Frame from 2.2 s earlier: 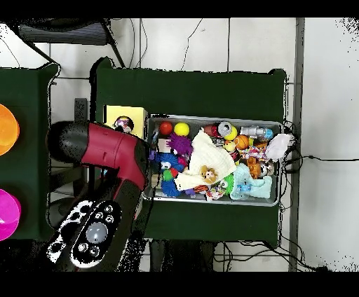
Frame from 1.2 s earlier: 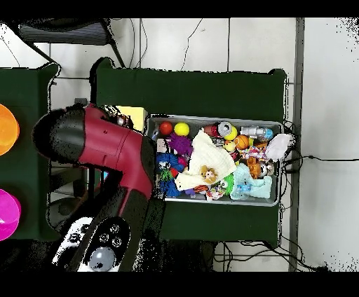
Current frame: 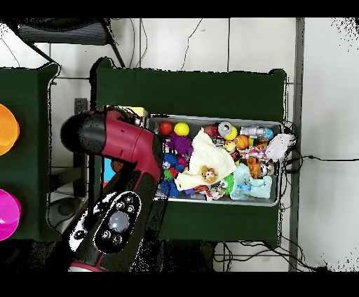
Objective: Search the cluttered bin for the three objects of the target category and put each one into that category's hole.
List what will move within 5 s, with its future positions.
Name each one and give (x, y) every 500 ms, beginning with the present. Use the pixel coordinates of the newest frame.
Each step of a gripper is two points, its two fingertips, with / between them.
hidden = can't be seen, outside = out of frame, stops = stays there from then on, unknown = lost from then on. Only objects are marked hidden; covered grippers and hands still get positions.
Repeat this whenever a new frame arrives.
gripper: (134, 113)/(134, 113) (134, 116)/(134, 116) (132, 115)/(132, 115) (134, 111)/(134, 111) (129, 114)/(129, 114) (124, 122)/(124, 122) (124, 124)/(124, 124) (126, 127)/(126, 127) (129, 126)/(129, 126) (129, 126)/(129, 126) (122, 125)/(122, 125)

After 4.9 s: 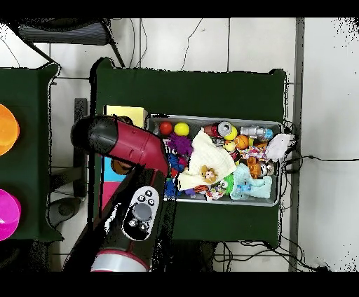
gripper: (125, 125)/(125, 125) (120, 125)/(120, 125) (141, 122)/(141, 122) (185, 121)/(185, 121) (217, 122)/(217, 122) (227, 123)/(227, 123) (221, 118)/(221, 118) (218, 108)/(230, 112) (232, 108)/(244, 112) (244, 117)/(255, 121) (245, 125)/(255, 129)

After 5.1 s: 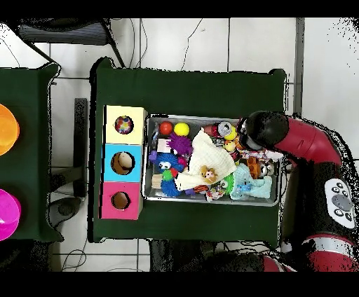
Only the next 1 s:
gripper: (244, 128)/(254, 132) (237, 133)/(248, 136) (232, 140)/(243, 141)

